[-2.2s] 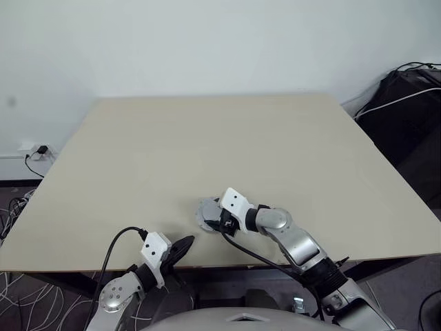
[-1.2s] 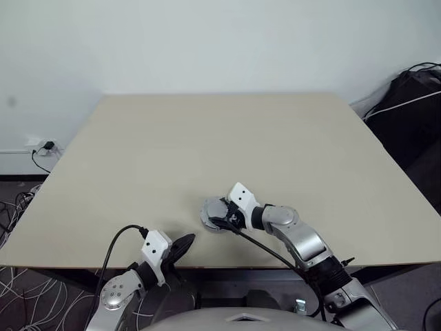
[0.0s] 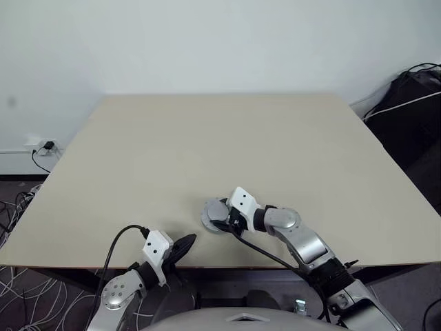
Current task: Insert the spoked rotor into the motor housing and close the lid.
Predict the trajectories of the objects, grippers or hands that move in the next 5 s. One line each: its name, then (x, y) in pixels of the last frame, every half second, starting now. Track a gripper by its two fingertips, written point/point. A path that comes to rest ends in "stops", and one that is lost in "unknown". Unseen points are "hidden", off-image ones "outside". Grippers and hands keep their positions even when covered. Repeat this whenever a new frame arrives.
left gripper: (195, 234)/(196, 236) (188, 202)/(189, 204) (204, 197)/(203, 199) (207, 208)/(206, 210) (209, 208)/(208, 211) (209, 209)/(208, 212) (209, 210)/(207, 212) (208, 210)/(206, 212) (205, 210)/(204, 212) (201, 207)/(200, 210) (198, 206)/(196, 209)
right gripper: (210, 221)/(220, 200) (210, 221)/(220, 200) (209, 221)/(219, 200) (209, 221)/(220, 200) (214, 220)/(228, 197) (229, 212)/(244, 198) (230, 206)/(233, 212) (224, 209)/(228, 215) (220, 209)/(225, 218) (215, 215)/(221, 222) (214, 218)/(219, 224)

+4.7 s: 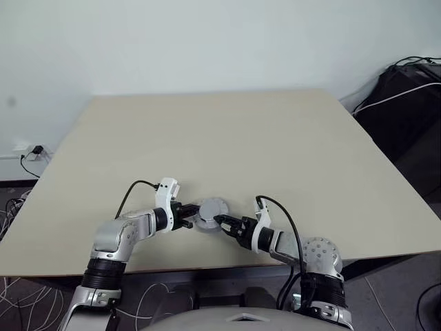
round gray lid: (212, 212) (209, 209) (211, 207) (215, 197) (212, 186) (196, 194) (190, 200) (182, 198) (173, 192) (165, 186) (163, 173)
gray motor housing: (212, 216) (209, 215) (211, 212) (215, 202) (213, 191) (196, 201) (190, 206) (183, 203) (174, 197) (166, 190) (163, 177)
left gripper: (200, 206)/(198, 209) (198, 207)/(196, 209) (192, 194)/(192, 196) (184, 190)/(185, 193) (180, 200)/(182, 206) (184, 196)/(188, 212) (185, 196)/(188, 211) (180, 193)/(182, 206) (170, 188)/(172, 199) (163, 182)/(164, 191) (163, 168)/(164, 177)
right gripper: (214, 217)/(219, 224) (214, 217)/(220, 224) (217, 214)/(223, 221) (221, 204)/(225, 212) (218, 194)/(222, 203) (203, 204)/(209, 213) (198, 209)/(204, 217) (202, 213)/(211, 214) (209, 216)/(224, 208) (216, 220)/(236, 202) (220, 222)/(240, 200)

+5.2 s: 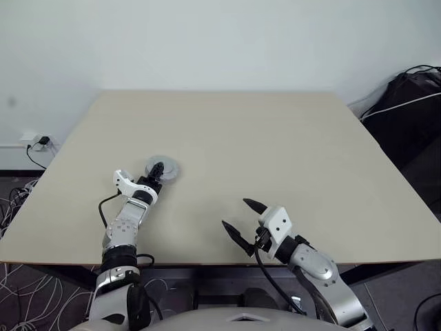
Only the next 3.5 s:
round gray lid: (161, 168) (169, 168) (166, 172) (162, 177) stops
gray motor housing: (162, 172) (170, 170) (167, 175) (162, 180) stops
left gripper: (162, 162)/(163, 170) (169, 161)/(170, 170) (170, 162)/(169, 174) (160, 178)/(165, 186) (158, 201)/(176, 208) (152, 206)/(178, 214) (151, 202)/(179, 212) (153, 201)/(181, 210)
right gripper: (222, 220)/(243, 199) (223, 220)/(245, 199) (223, 221)/(244, 200) (223, 221)/(245, 201) (228, 217)/(251, 201) (241, 215)/(267, 201) (248, 214)/(275, 202) (247, 213)/(275, 201)

